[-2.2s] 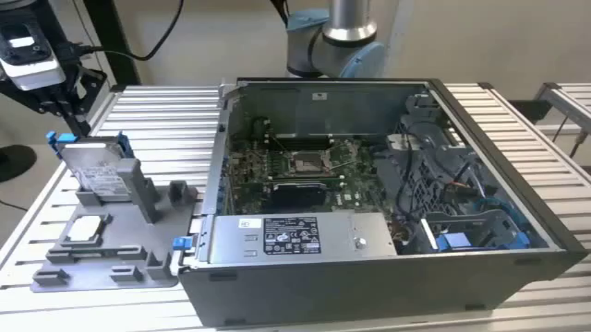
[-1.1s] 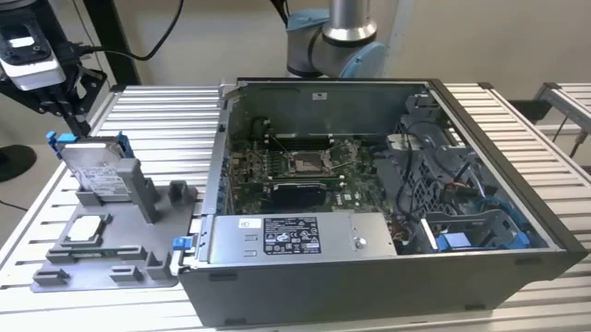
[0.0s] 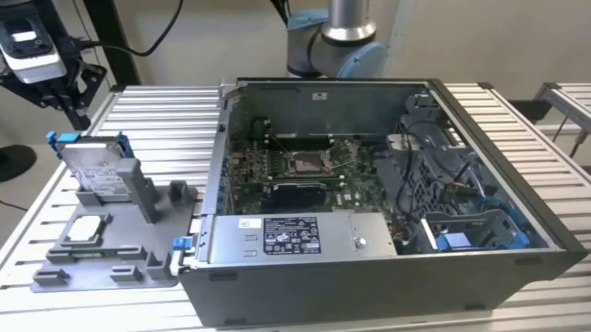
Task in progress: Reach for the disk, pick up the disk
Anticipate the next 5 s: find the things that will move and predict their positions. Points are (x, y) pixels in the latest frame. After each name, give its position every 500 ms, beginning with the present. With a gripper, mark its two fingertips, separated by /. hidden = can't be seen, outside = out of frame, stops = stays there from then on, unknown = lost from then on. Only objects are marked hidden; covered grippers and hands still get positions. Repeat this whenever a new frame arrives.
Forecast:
gripper: (86, 127)/(86, 127) (77, 127)/(77, 127) (68, 127)/(68, 127) (62, 125)/(62, 125) stops

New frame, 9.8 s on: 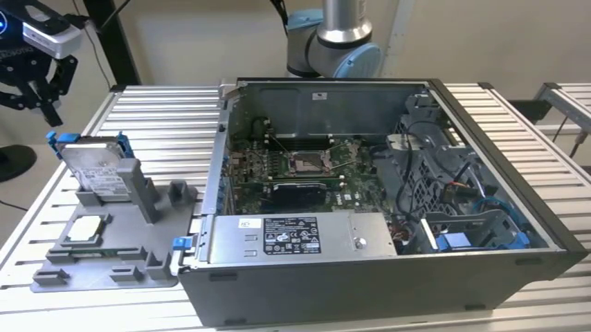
gripper: (57, 124)/(57, 124) (57, 124)/(57, 124) (57, 124)/(57, 124) (57, 124)/(57, 124) (59, 124)/(59, 124) (61, 125)/(61, 125) (62, 125)/(62, 125) (62, 126)/(62, 126) (62, 126)/(62, 126) (62, 126)/(62, 126) (72, 102)/(41, 139)

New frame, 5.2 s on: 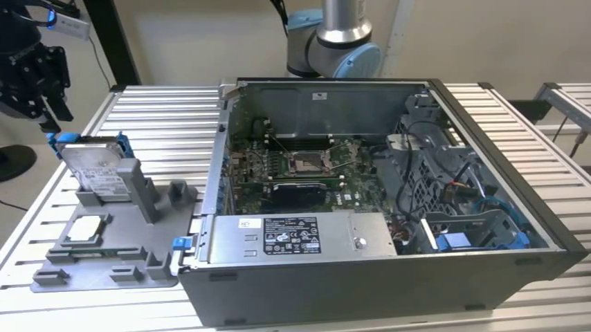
gripper: (72, 102)/(41, 139) (72, 102)/(41, 139) (72, 102)/(41, 139) (73, 103)/(42, 140) (75, 106)/(44, 143) (77, 109)/(48, 146) (79, 113)/(50, 149) (81, 116)/(53, 153) (83, 119)/(55, 156) (85, 122)/(57, 159) (87, 126)/(61, 163)

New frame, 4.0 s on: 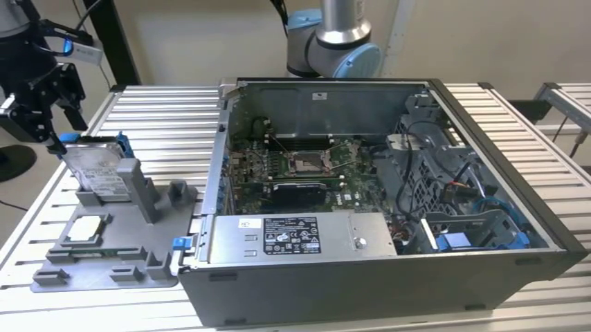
gripper: (83, 119)/(55, 156) (85, 122)/(57, 159) (87, 126)/(61, 163) (90, 130)/(64, 167) (92, 134)/(67, 171) (95, 138)/(70, 175) (97, 142)/(72, 178) stops

